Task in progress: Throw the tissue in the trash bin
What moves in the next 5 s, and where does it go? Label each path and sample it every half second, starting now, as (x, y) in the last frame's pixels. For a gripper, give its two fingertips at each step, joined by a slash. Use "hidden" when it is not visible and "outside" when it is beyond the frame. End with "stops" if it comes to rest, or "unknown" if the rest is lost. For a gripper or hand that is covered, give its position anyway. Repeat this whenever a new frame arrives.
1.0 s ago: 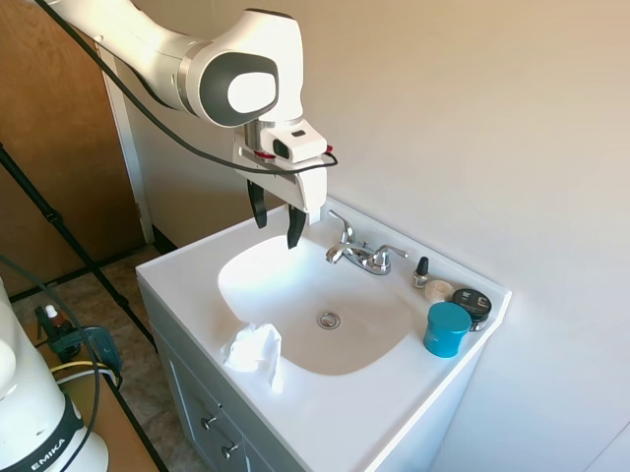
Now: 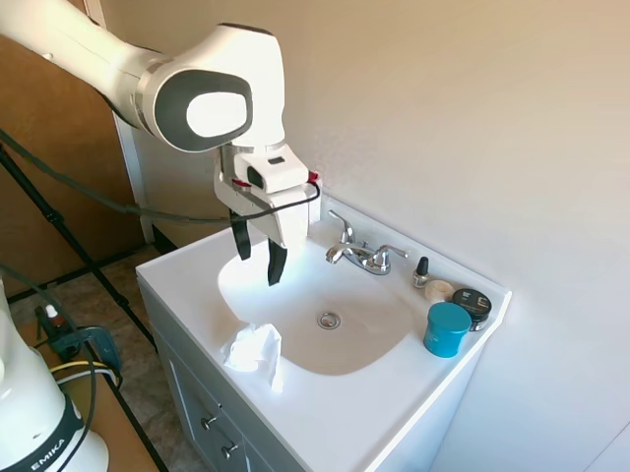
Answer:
crumpled white tissue: (255, 352) (255, 352) (253, 353) (259, 352) (261, 354) (257, 352) (251, 347) (266, 325) (229, 253) (213, 242) (196, 232)
robot gripper with black fingers: (245, 258)/(273, 284) (227, 285)/(257, 309) (224, 309)/(251, 333) (228, 320)/(254, 344) (234, 328)/(254, 349) (240, 333)/(250, 346) (245, 337)/(249, 342) (259, 311)/(262, 315) (222, 245)/(226, 249) (207, 236)/(210, 239) (191, 227)/(194, 229)

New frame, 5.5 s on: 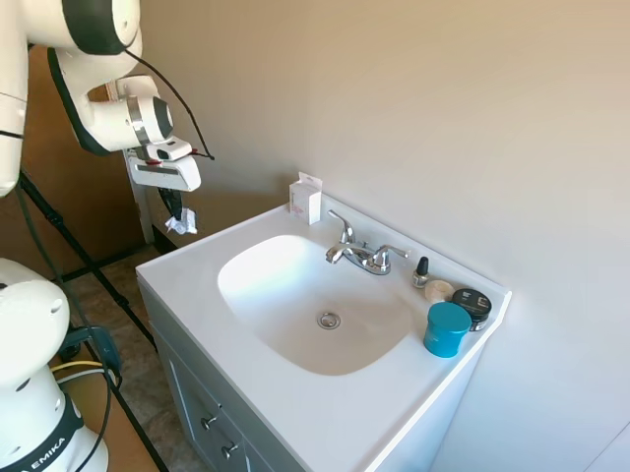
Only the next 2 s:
crumpled white tissue: (181, 222) (180, 239) (186, 246) hidden hidden
robot gripper with black fingers: (176, 218)/(179, 220) (177, 236)/(180, 237) (183, 241)/(186, 243) (177, 239)/(189, 243) (171, 220)/(192, 227)

